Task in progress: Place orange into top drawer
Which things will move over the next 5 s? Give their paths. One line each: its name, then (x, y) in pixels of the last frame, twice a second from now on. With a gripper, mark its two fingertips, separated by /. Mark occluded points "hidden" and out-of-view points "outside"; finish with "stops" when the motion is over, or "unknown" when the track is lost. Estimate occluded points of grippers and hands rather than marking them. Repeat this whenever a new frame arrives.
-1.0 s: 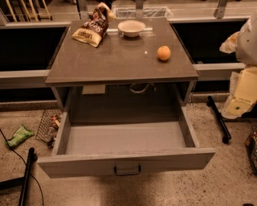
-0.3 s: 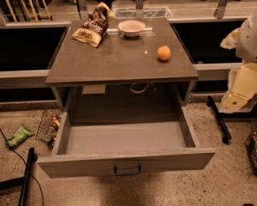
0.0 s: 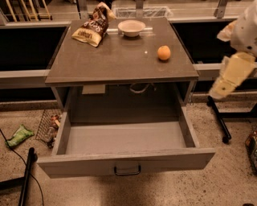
robot gripper: (212, 96)/(218, 37) (197, 79)/(210, 30) (183, 69)/(201, 30) (176, 71)/(197, 36) (169, 74)/(192, 42) (164, 70)/(187, 43) (159, 66)/(183, 41) (156, 64)/(176, 43) (157, 58)/(165, 47) (157, 58)/(162, 48) (155, 58)/(160, 48)

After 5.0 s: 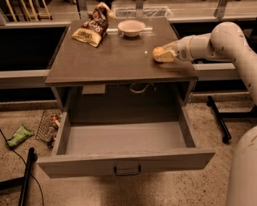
orange: (159, 54) (158, 51) (156, 47) (153, 48) (149, 56) (144, 64) (140, 78) (137, 103) (138, 117) (139, 120) (139, 123)
robot gripper: (155, 58)/(160, 48) (154, 56)/(160, 46) (152, 52)/(158, 40) (150, 53)/(155, 39) (146, 62)/(150, 47) (142, 70)/(146, 54) (138, 85)/(141, 68) (135, 109)/(139, 94) (136, 122)/(139, 109) (137, 125)/(140, 113) (137, 127)/(141, 115)

